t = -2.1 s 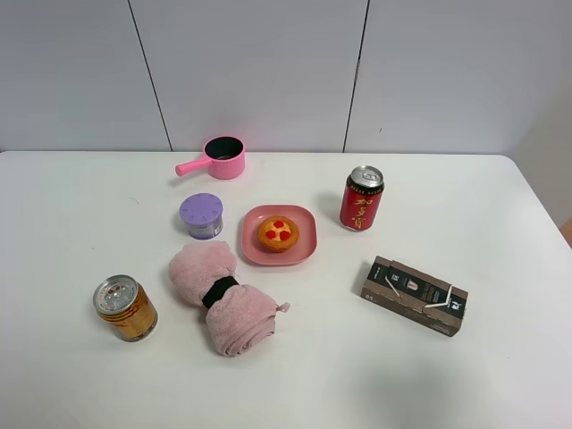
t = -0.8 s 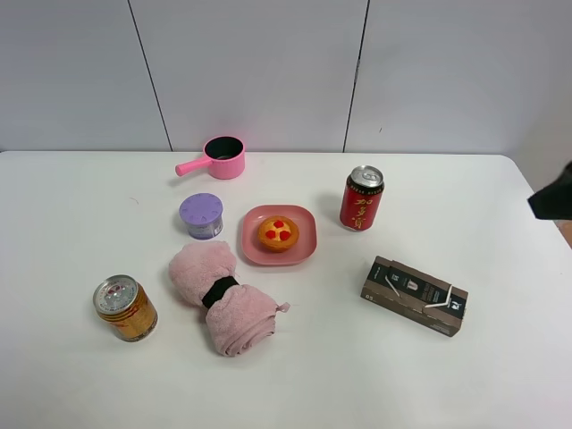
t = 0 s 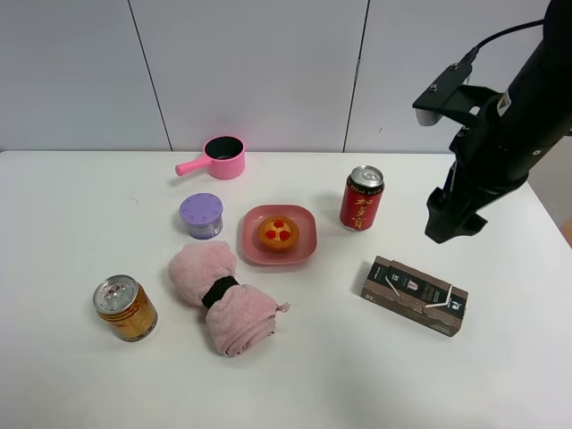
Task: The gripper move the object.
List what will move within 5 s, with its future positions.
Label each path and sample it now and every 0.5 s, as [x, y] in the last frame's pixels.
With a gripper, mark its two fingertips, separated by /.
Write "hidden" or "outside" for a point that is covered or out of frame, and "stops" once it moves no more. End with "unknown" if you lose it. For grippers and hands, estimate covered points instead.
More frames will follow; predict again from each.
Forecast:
dark brown cardboard box: [415, 296] [415, 296] [415, 296] [415, 296] [415, 296] [415, 296] [415, 296] [415, 295] [428, 215] [318, 133] [184, 133]
black robot gripper: [434, 239]/[474, 230] [433, 301]/[461, 299] [426, 306]/[453, 302] [416, 318]/[440, 305] [416, 313]/[440, 302] [415, 320]/[436, 302] [413, 324]/[432, 300] [410, 324]/[427, 296] [421, 242]/[443, 214] [311, 161]/[334, 134] [167, 159]/[194, 131]

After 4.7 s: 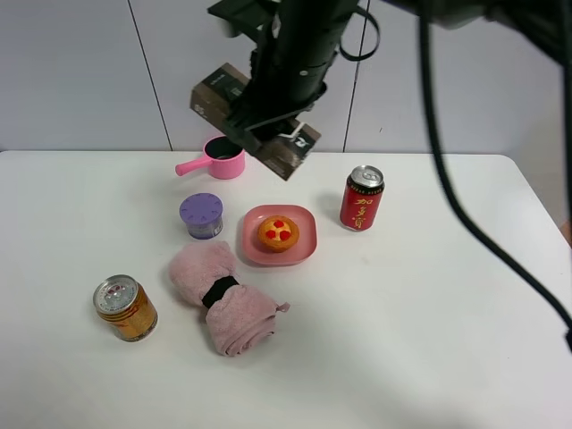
dark brown cardboard box: [256, 122] [132, 143] [124, 174] [115, 206] [118, 224] [120, 228] [124, 236] [127, 241] stops
black robot gripper: [245, 147]/[269, 119] [111, 169]/[141, 141] [108, 206]/[135, 176] [106, 244]/[129, 212] [111, 259]/[132, 229] [114, 263]/[135, 233] [84, 212]/[107, 201] [63, 175]/[87, 178] outside outside outside

